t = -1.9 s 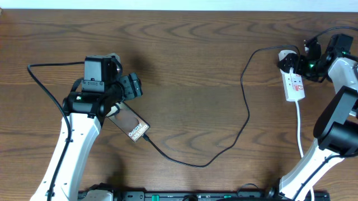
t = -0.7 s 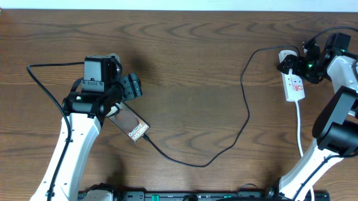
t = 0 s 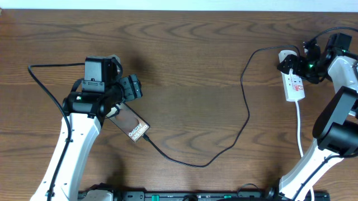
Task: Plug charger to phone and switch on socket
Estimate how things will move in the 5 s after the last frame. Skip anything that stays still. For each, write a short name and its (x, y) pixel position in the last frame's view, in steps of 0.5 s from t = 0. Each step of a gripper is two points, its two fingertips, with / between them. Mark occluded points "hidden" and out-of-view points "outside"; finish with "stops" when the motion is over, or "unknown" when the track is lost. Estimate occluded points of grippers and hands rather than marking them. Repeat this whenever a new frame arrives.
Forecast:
robot's left gripper: (119, 89)/(140, 84) (119, 89)/(140, 84) (118, 90)/(140, 84) (118, 90)/(140, 84) (118, 90)/(140, 84) (118, 90)/(140, 84) (112, 94)/(135, 88) (89, 94)/(115, 92) (90, 108)/(118, 108) (87, 117)/(110, 112) (87, 118)/(110, 112)
robot's right gripper: (278, 68)/(298, 75) (278, 67)/(297, 75) (277, 67)/(296, 75) (292, 67)/(314, 80) (315, 58)/(340, 77) stops

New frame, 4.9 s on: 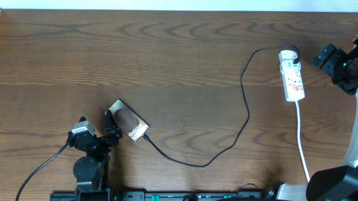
robot's right gripper: (315, 58)/(340, 78) (315, 58)/(340, 78) (318, 57)/(343, 76) (299, 49)/(329, 58) (290, 93)/(319, 101) (285, 106)/(312, 115) (277, 110)/(303, 119) (273, 111)/(302, 118) (271, 112)/(302, 117) stops

